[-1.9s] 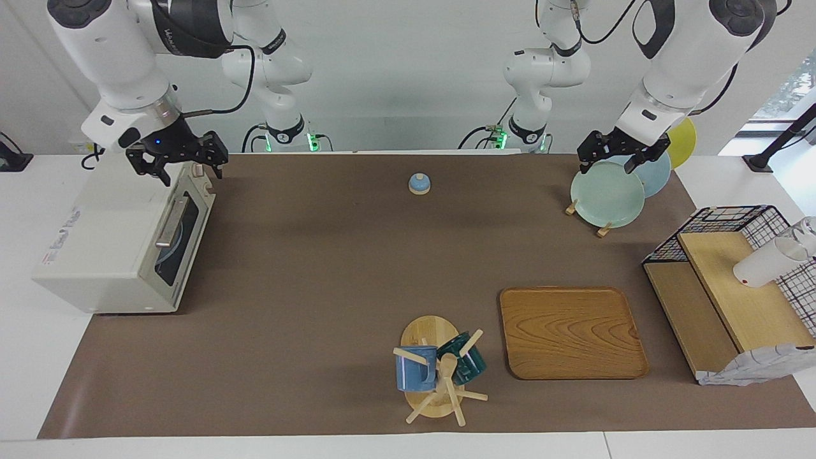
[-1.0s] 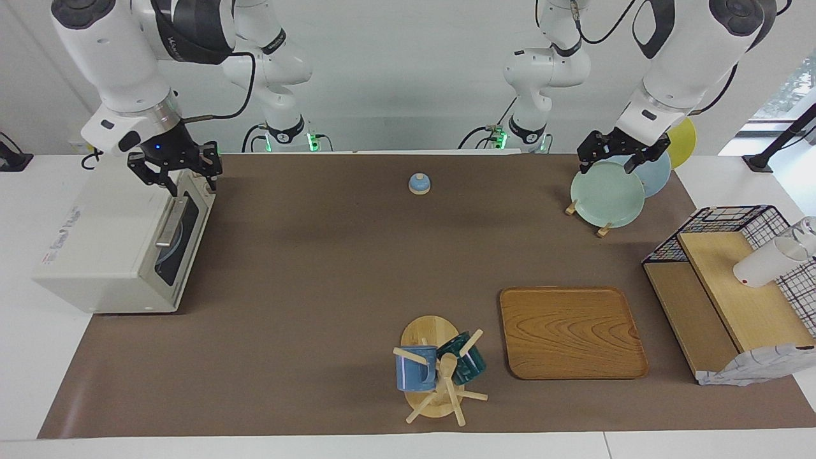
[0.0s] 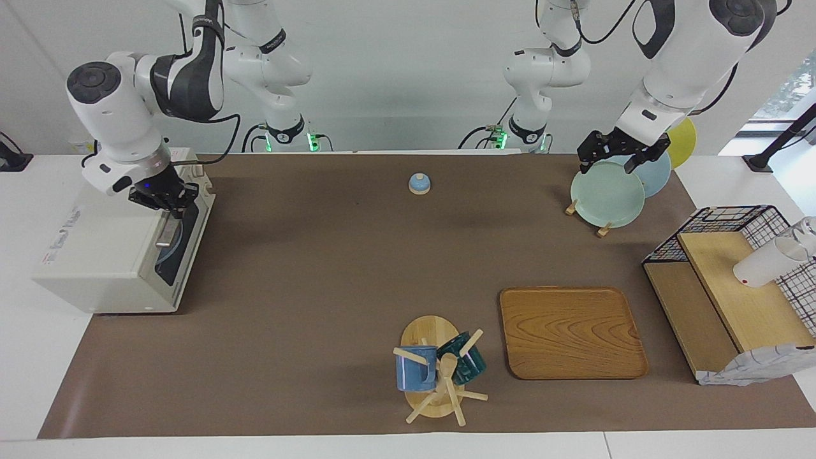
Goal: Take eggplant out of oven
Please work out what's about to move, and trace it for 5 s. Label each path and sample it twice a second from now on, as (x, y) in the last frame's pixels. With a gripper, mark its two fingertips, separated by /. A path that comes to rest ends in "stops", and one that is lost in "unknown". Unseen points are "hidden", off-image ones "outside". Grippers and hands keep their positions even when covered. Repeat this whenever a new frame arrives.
oven door with glass window: (181, 244) (183, 244) (196, 244) (217, 253) (222, 259) stops
light blue plate: (182, 241) (182, 241) (182, 241) (182, 241) (182, 241) (182, 241) (185, 242) (189, 245) (219, 247) (317, 221) (410, 236)
dark purple eggplant: hidden hidden hidden (166, 239) (171, 241) (171, 241) (172, 242) (180, 242) (210, 246) (306, 222) (399, 236)
robot's right gripper: (178, 216)/(178, 216) (181, 218)/(182, 218) (221, 230)/(222, 230) (250, 256)/(251, 256) (256, 262)/(256, 262) (252, 250)/(256, 250) (216, 238)/(239, 236) (226, 242)/(233, 241) (252, 230)/(253, 230) (354, 206)/(355, 206) (443, 224)/(444, 224)

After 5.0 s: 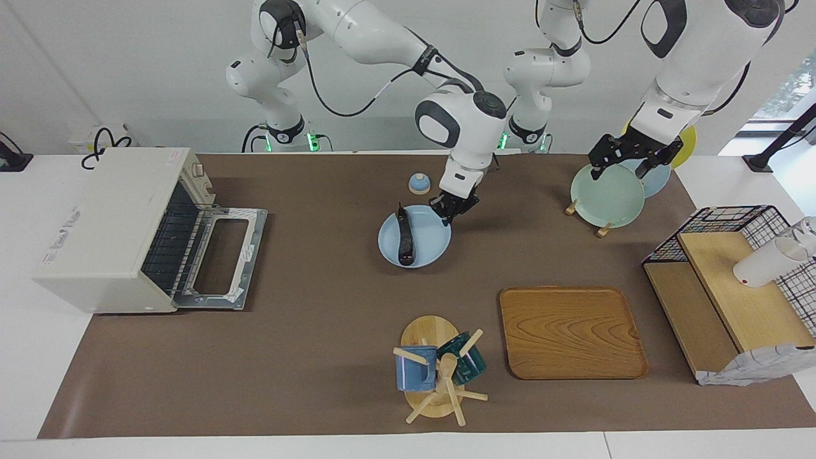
oven door with glass window: (222, 259) (222, 259) (222, 259) (222, 259) (222, 259) (222, 259) (222, 259) (213, 253) (189, 244) (182, 244) (181, 244)
light blue plate: (414, 237) (428, 243) (435, 246) stops
dark purple eggplant: (404, 237) (423, 241) (437, 244) (440, 244) (440, 244) (440, 244) (440, 244) (466, 253) (556, 278) (578, 316) (574, 331)
robot's left gripper: (598, 176)/(639, 175) (598, 177)/(639, 175) (599, 179)/(640, 177) (536, 197)/(575, 196) (446, 238)/(481, 236) (419, 246)/(451, 244) (426, 248)/(442, 247) (452, 250)/(461, 248) (549, 274)/(559, 272) (565, 321)/(575, 319) (562, 328)/(582, 326)
robot's right gripper: (446, 226)/(446, 225) (465, 232)/(466, 231) (448, 239)/(463, 236) (348, 239)/(349, 239) (278, 259)/(278, 259) (265, 258)/(265, 258) (260, 258)/(260, 258) (246, 247)/(246, 247) (204, 227)/(204, 227) (184, 214)/(184, 214) (185, 194)/(195, 191)

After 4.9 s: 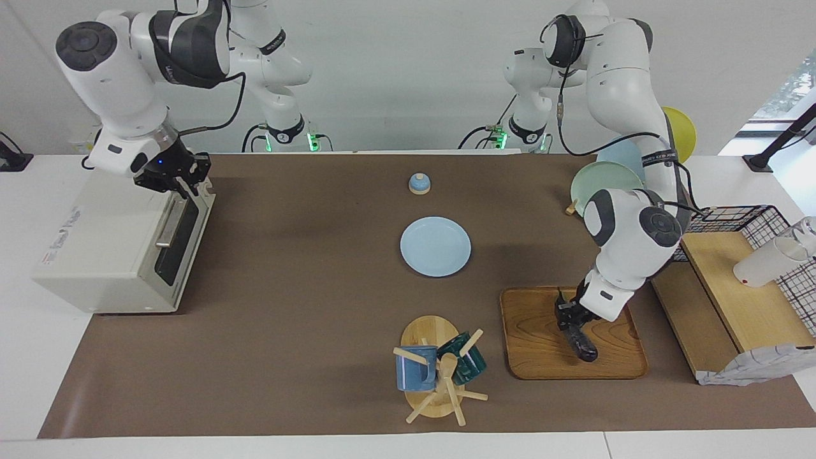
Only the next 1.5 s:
robot's left gripper: (563, 328)/(577, 326) (573, 308)/(609, 305) (605, 214)/(646, 210) (587, 181)/(627, 178)
robot's right gripper: (186, 195)/(193, 193) (181, 194)/(216, 186) (183, 188)/(229, 180) (175, 187)/(221, 180)

